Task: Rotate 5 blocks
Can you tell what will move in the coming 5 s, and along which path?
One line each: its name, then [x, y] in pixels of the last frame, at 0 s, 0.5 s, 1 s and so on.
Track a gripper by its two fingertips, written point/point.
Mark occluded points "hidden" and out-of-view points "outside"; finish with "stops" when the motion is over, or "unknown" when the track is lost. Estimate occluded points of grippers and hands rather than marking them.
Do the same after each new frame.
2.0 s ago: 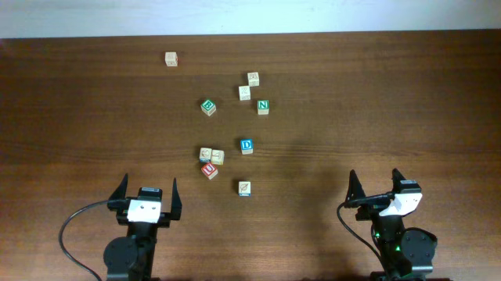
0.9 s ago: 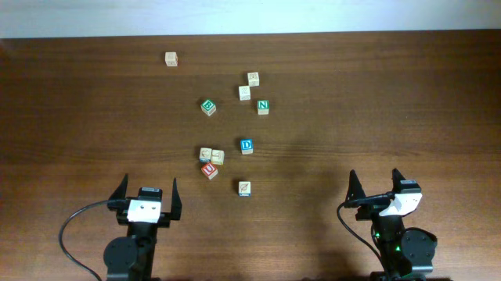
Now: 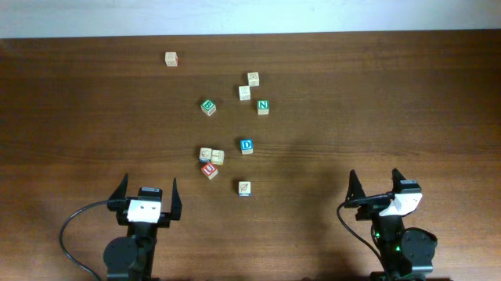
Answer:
wooden block with leaf picture and blue side: [244, 189] [244, 189] [244, 189] [244, 189] [244, 189] [244, 189] [244, 189] [244, 189] [244, 189] [250, 185] [259, 177]
robot's left gripper: [129, 176]/[172, 180] [129, 176]/[172, 180] [128, 176]/[172, 180] [124, 174]/[169, 177] [120, 143]/[168, 150] [157, 143]/[193, 148] [138, 111]/[178, 109] [119, 121]/[159, 112] [120, 123]/[160, 114] stops
robot's right gripper: [354, 171]/[393, 170] [354, 171]/[393, 170] [354, 171]/[392, 170] [344, 169]/[381, 161] [325, 138]/[355, 130] [294, 143]/[315, 141] [252, 165]/[277, 165] [239, 178]/[260, 180] [240, 184]/[252, 185] [239, 189]/[248, 189] [253, 177]/[262, 178]

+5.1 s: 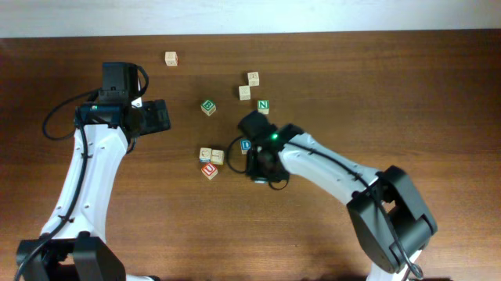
wooden block with leaf picture and blue side: [260, 176] [292, 157] [299, 151] [299, 151] [299, 151] [299, 151] [299, 151] [299, 151] [301, 151] [301, 151] hidden
blue letter D block: [247, 146] [247, 146] [247, 146] [247, 146] [248, 146] [253, 148] [268, 150] [282, 152] [286, 153] stops
robot's right gripper: [257, 174]/[265, 175] [296, 154]/[304, 153] [295, 150]/[303, 149] [288, 135]/[301, 134] [240, 137]/[254, 135] [246, 146]/[256, 145] [263, 149]/[271, 149] [279, 149]/[287, 149] [281, 150]/[293, 150] [251, 127]/[263, 127] [217, 148]/[230, 147]

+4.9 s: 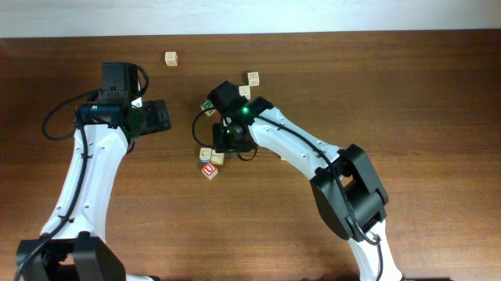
wooden block with yellow side: [218, 157] [217, 159] [240, 157] [265, 155] [270, 155] [271, 154] [273, 154] stops
robot's right gripper: [217, 147]/[231, 147] [216, 154]/[229, 154] [242, 149]/[256, 148] [271, 147]/[285, 144] [256, 136]/[262, 136] [253, 151]/[257, 151] [260, 152]/[264, 152] [264, 152]/[268, 151] [274, 135]/[276, 135] [305, 130]/[306, 130] [303, 140]/[303, 140]

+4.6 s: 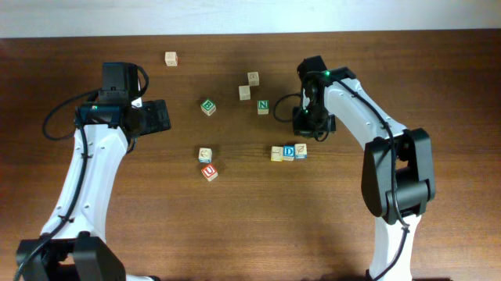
red letter U block: [209, 173] [209, 173] [209, 173] [209, 173] [209, 173] [209, 173] [209, 173] [211, 172] [214, 170] [221, 168] [241, 160]
robot's right gripper: [304, 135]/[305, 135] [303, 141]/[303, 141] [303, 143]/[303, 143] [298, 142]/[299, 142] [294, 144]/[294, 144] [287, 118]/[287, 118] [216, 142]/[232, 138] [203, 165]/[219, 159] [206, 171]/[218, 166] [222, 162]/[235, 158] [248, 152]/[258, 151]

